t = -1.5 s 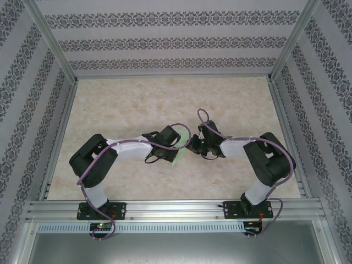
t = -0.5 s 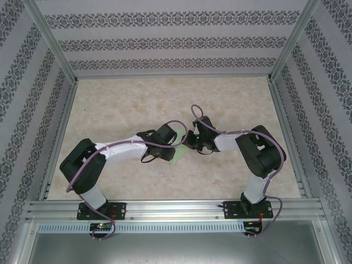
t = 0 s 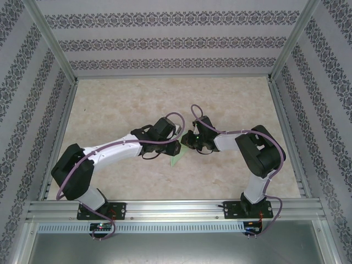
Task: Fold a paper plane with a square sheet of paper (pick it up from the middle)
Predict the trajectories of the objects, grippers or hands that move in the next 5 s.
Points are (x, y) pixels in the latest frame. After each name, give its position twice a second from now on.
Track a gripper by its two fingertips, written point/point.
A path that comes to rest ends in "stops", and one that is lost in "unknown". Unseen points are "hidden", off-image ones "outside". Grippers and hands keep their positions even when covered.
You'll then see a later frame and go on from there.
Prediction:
robot's left gripper: (175, 149)/(178, 150) (173, 157)/(174, 157) (170, 157)/(171, 157) (170, 157)/(171, 157) (175, 155)/(176, 155) (176, 161)/(177, 161) (174, 162)/(175, 162) (168, 164)/(169, 164) (173, 152)/(174, 151) (172, 156)/(173, 156) (172, 156)/(173, 156)
robot's right gripper: (181, 142)/(182, 143) (181, 142)/(182, 143) (180, 138)/(181, 138) (179, 148)/(179, 148) (178, 147)/(179, 147) (178, 147)/(179, 147) (178, 147)/(179, 147) (178, 147)/(178, 147) (178, 147)/(178, 147) (178, 147)/(179, 147) (175, 154)/(175, 154)

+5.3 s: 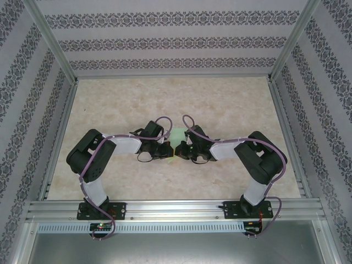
robot's left gripper: (172, 156)/(172, 156) (172, 156)/(172, 156) (172, 156)/(172, 156) (171, 156)/(172, 156) (173, 152)/(174, 152) (175, 156)/(177, 156) (169, 164)/(170, 164) (165, 155)/(167, 154) (169, 149)/(171, 149) (168, 151)/(169, 151) (167, 151)/(170, 151)
robot's right gripper: (175, 154)/(175, 154) (182, 146)/(183, 146) (190, 139)/(191, 139) (177, 145)/(178, 145) (176, 144)/(177, 144) (177, 144)/(177, 144) (177, 144)/(177, 145) (176, 144)/(177, 145) (183, 137)/(186, 138) (184, 143)/(188, 146) (182, 144)/(186, 146)

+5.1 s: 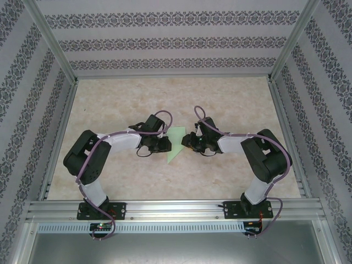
robot's left gripper: (167, 150)/(170, 150) (167, 150)/(169, 150) (166, 150)/(168, 150) (165, 150)/(168, 150) (158, 153)/(165, 154) (165, 157)/(173, 160) (168, 154)/(175, 157) (166, 156)/(170, 157) (165, 156)/(168, 157) stops
robot's right gripper: (182, 144)/(185, 146) (180, 142)/(184, 145) (174, 142)/(178, 144) (177, 146)/(177, 146) (178, 146)/(178, 146) (178, 142)/(180, 144) (176, 140)/(178, 141) stops

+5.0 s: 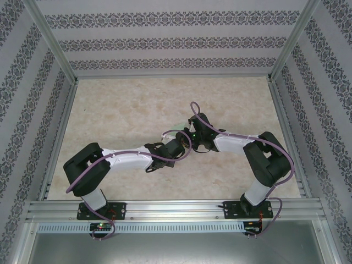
robot's left gripper: (166, 156)/(166, 156) (163, 156)/(164, 156) (164, 156)/(164, 156) (164, 156)/(164, 156) (160, 151)/(165, 151) (164, 153)/(171, 156) (160, 151)/(166, 154) (161, 152)/(167, 155) (158, 155)/(165, 158) (160, 155)/(163, 156) (162, 156)/(162, 156)
robot's right gripper: (175, 140)/(177, 142) (180, 129)/(185, 132) (175, 138)/(179, 140) (170, 140)/(175, 143) stops

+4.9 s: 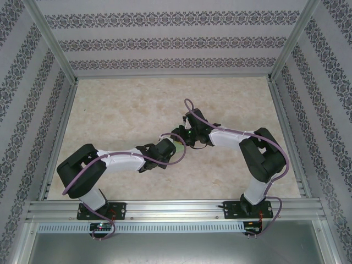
robot's left gripper: (161, 156)/(162, 156) (163, 156)/(163, 156) (163, 156)/(163, 156) (164, 156)/(164, 156) (164, 155)/(165, 155) (167, 154)/(167, 154) stops
robot's right gripper: (171, 138)/(174, 141) (176, 132)/(182, 135) (174, 139)/(176, 140) (167, 137)/(169, 138) (168, 138)/(170, 139) (169, 137)/(172, 138) stops

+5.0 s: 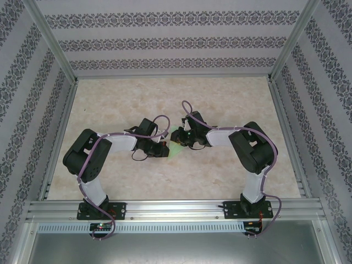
robot's left gripper: (169, 156)/(169, 156) (168, 155)/(169, 155) (168, 156)/(168, 156) (166, 154)/(168, 154) (168, 147)/(169, 147) (171, 150)/(172, 150) (170, 155)/(171, 154) (170, 156)/(172, 156) (169, 159)/(170, 159) (165, 162)/(166, 162) (171, 149)/(172, 149)

